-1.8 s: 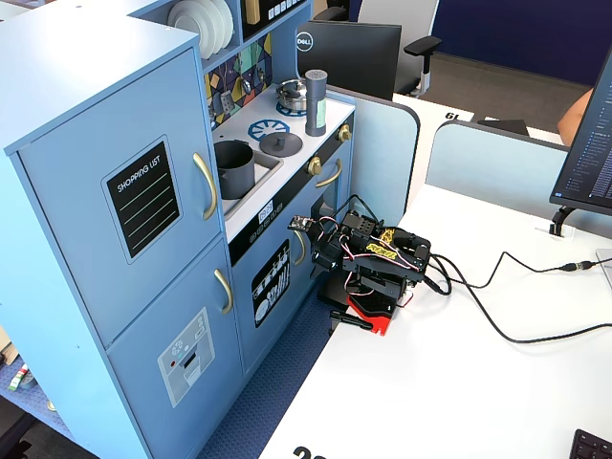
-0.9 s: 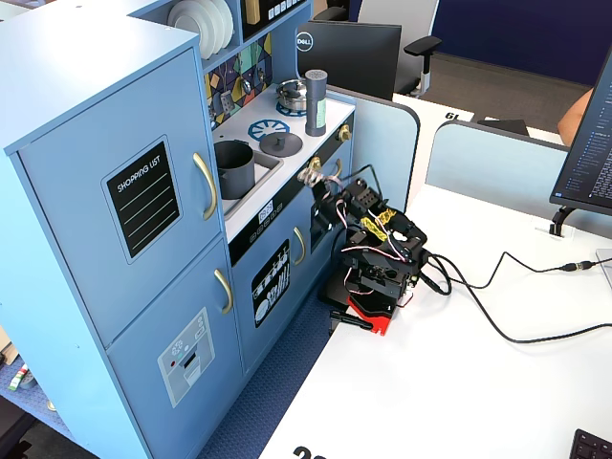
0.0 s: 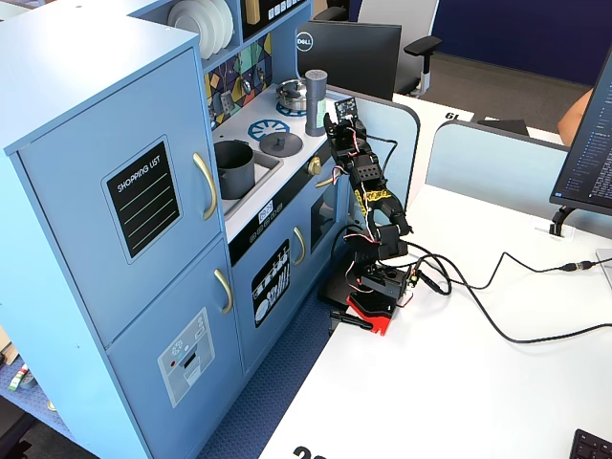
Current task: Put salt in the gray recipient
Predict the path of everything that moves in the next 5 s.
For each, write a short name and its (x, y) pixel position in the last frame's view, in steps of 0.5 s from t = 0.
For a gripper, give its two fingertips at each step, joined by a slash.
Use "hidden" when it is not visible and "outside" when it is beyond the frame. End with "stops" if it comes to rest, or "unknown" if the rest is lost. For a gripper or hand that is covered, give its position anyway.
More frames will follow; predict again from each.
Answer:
gray cylindrical salt shaker: (316, 102) (316, 102) (316, 102) (316, 102) (315, 102) (315, 101) (295, 99) (270, 96) (245, 94) (237, 105) (230, 115)
black robot gripper: (327, 114)/(337, 120) (314, 114)/(337, 114) (307, 110)/(332, 110) (301, 107)/(328, 106) (296, 103)/(324, 102) (300, 99)/(323, 100) (279, 94)/(301, 98) (254, 87)/(274, 96) (228, 81)/(248, 94) (220, 102)/(241, 99) (212, 122)/(234, 105)

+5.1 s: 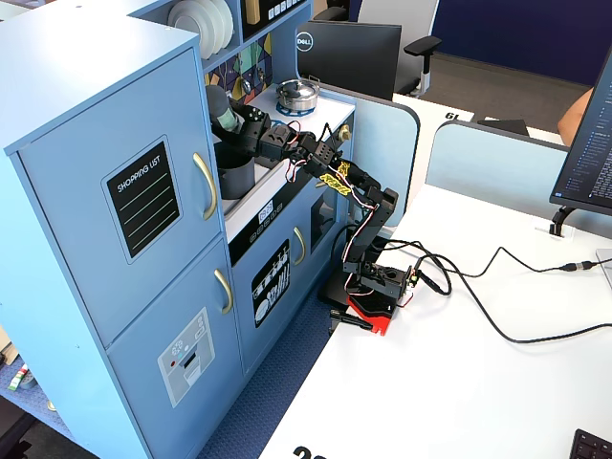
gray cylindrical salt shaker: (229, 118) (228, 118) (228, 119) (228, 122) (228, 115) (230, 122) (230, 120) (243, 101) (293, 77) (315, 87) (316, 101)
black robot gripper: (210, 126)/(232, 106) (211, 127)/(232, 106) (211, 128)/(232, 106) (210, 130)/(232, 108) (210, 121)/(232, 102) (211, 129)/(234, 107) (211, 127)/(233, 103) (236, 114)/(242, 91) (277, 72)/(296, 76) (297, 82)/(322, 85) (301, 99)/(323, 99)

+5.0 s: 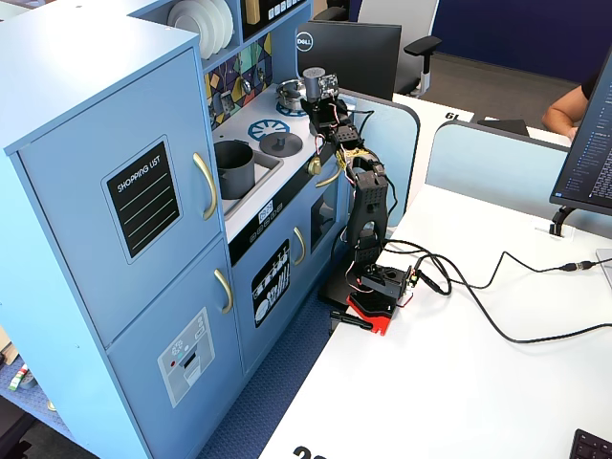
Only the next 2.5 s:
black robot gripper: (301, 99)/(323, 99) (299, 99)/(322, 99) (299, 105)/(326, 103) (318, 164)/(327, 165) (296, 251)/(301, 251) (311, 272)/(315, 270)

